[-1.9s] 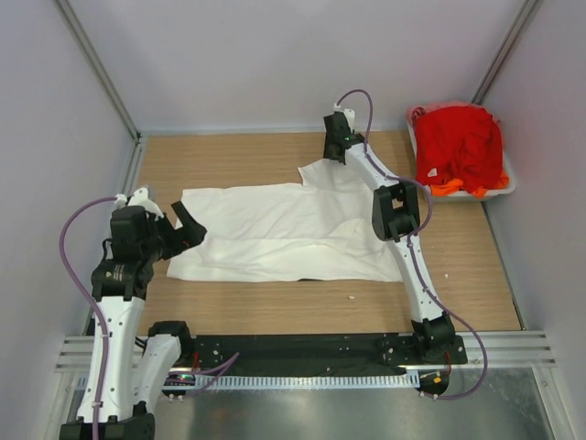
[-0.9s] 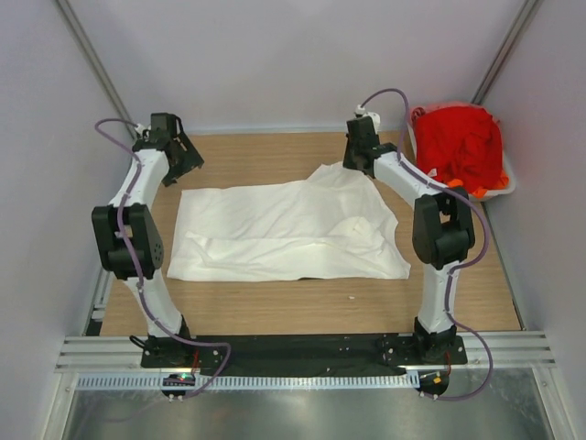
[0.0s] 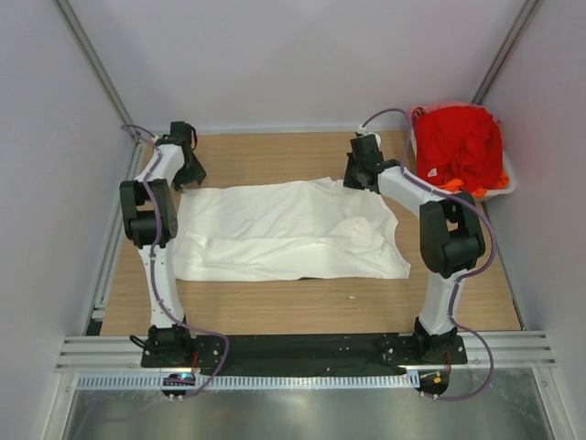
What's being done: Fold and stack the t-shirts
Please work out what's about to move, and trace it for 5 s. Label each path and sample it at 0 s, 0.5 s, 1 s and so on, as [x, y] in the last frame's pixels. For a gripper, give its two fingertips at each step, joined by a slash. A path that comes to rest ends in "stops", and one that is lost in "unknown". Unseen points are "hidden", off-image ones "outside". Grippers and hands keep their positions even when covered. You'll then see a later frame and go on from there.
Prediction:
white t-shirt with black print: [291, 231] [291, 231] [291, 230] [290, 235] [289, 239] [291, 244] [290, 243] [285, 233] [295, 233] [305, 249] [307, 252]
robot's left gripper: [184, 191]/[199, 183] [192, 190]/[192, 189] [190, 183]/[190, 183] [181, 189]/[182, 189] [176, 198]/[177, 198] [151, 229]/[178, 212] [193, 234]/[218, 222] [215, 257]/[240, 249] [296, 291]/[323, 288] [307, 331]/[337, 334] [254, 320]/[289, 323]
robot's right gripper: [347, 183]/[348, 183] [347, 184]/[348, 184] [348, 172]/[348, 172] [364, 183]/[364, 183] [376, 197]/[376, 197] [377, 232]/[403, 241] [352, 242]/[377, 249] [334, 209]/[359, 214] [290, 159]/[311, 162] [285, 155]/[307, 158] [310, 152]/[333, 156]

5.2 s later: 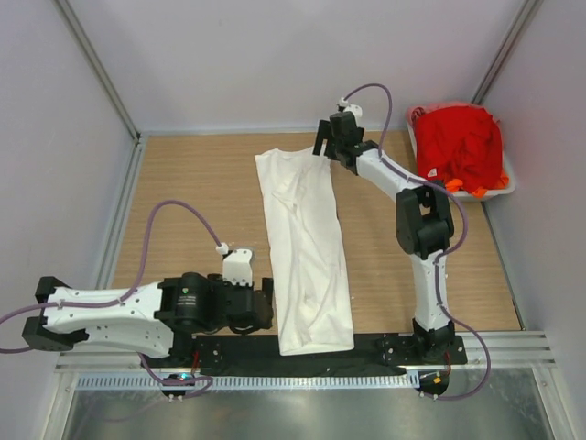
white t-shirt with black print: [307, 252] [307, 249] [305, 242] [303, 227] [304, 225] [304, 225] [304, 225] [304, 225] [304, 225] [304, 223] [304, 209]
robot's left gripper: [236, 308]/[272, 312] [194, 255]/[233, 258] [187, 249]/[225, 254] [187, 248]/[226, 252] [187, 248]/[226, 251] [238, 271]/[267, 273] [250, 274]/[277, 273] [254, 289]/[275, 287] [268, 301]/[278, 300] [272, 306]/[273, 305] [278, 269]/[279, 269]
robot's right gripper: [316, 149]/[341, 153] [277, 193]/[298, 189] [278, 185]/[291, 182] [283, 168]/[303, 166] [297, 160]/[324, 158] [341, 289]/[349, 289] [328, 306]/[343, 307] [336, 310]/[336, 310] [333, 309]/[333, 309] [338, 311]/[338, 311] [332, 274]/[332, 274]

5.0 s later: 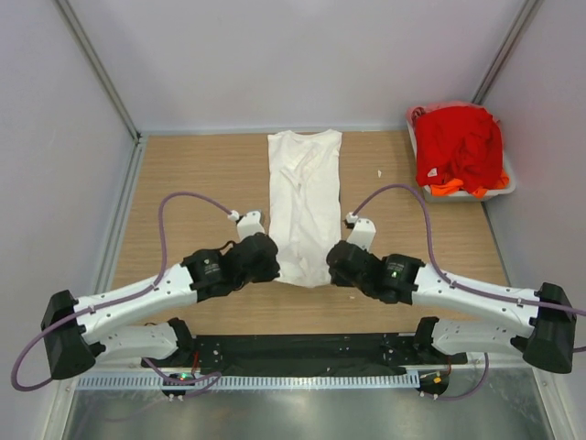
white t-shirt with black print: [304, 208] [305, 195] [305, 192] stops
robot's left gripper: [277, 265]/[278, 265] [271, 225]/[271, 225] [276, 203]/[277, 203] [273, 203]/[273, 203] [271, 199]/[283, 196] [255, 191]/[273, 186] [269, 250]/[286, 248] [262, 255]/[283, 251] [260, 250]/[278, 244] [269, 245]/[282, 240] [269, 247]/[282, 241]
robot's right gripper: [333, 269]/[333, 269] [340, 223]/[340, 223] [341, 204]/[341, 204] [334, 202]/[334, 202] [331, 200]/[349, 202] [338, 180]/[360, 184] [319, 230]/[342, 231] [331, 248]/[354, 248] [331, 244]/[352, 246] [331, 243]/[349, 245] [328, 238]/[350, 241]

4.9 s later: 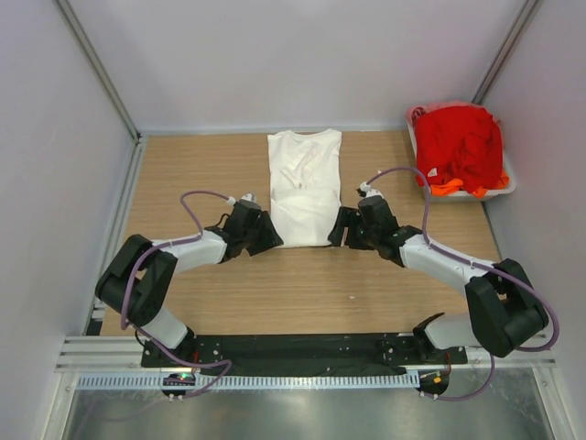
white t-shirt with black print: [305, 189] [305, 189] [306, 190] [307, 193] [309, 209] [306, 227] [306, 218] [305, 213] [303, 203] stops
robot's left gripper: [269, 247]/[282, 241] [269, 246]/[281, 241] [267, 244]/[279, 240] [278, 246]/[278, 246] [281, 264]/[282, 264] [275, 269]/[275, 269] [278, 249]/[278, 249] [269, 218]/[269, 217] [248, 195]/[269, 179] [250, 212]/[271, 198] [275, 200]/[276, 199]
robot's right gripper: [329, 238]/[350, 241] [333, 243]/[344, 245] [337, 246]/[341, 247] [338, 248]/[338, 248] [346, 260]/[346, 260] [355, 264]/[356, 264] [355, 241]/[355, 241] [343, 203]/[344, 203] [329, 187]/[356, 192] [345, 204]/[375, 210] [357, 225]/[386, 229]

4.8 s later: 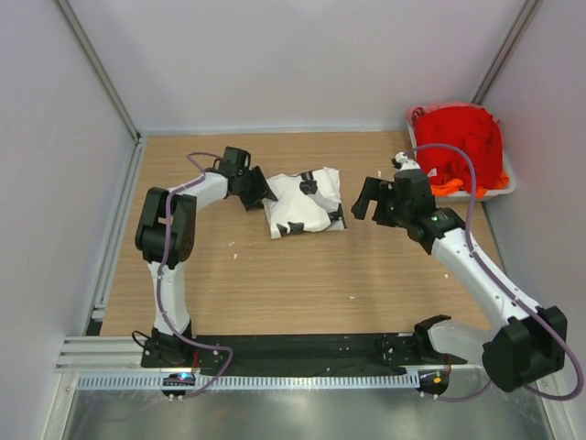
white t-shirt with black print: [303, 203] [288, 194] [227, 174] [210, 169] [208, 167] [183, 169] [163, 170] stops
robot's left gripper: [265, 207]/[277, 199] [259, 178]/[259, 178] [154, 167]/[182, 164] [198, 159]/[222, 148] [210, 179]/[228, 170] [177, 179]/[195, 170] [155, 180]/[173, 170] [149, 159]/[174, 141] [182, 159]/[215, 151] [191, 223]/[220, 215] [186, 243]/[217, 235]
robot's right gripper: [353, 209]/[383, 215] [357, 238]/[386, 243] [352, 242]/[380, 246] [351, 243]/[379, 246] [351, 242]/[379, 245] [350, 242]/[377, 244] [350, 243]/[376, 245] [349, 242]/[376, 245] [348, 243]/[375, 245] [353, 238]/[379, 240] [366, 233]/[394, 236]

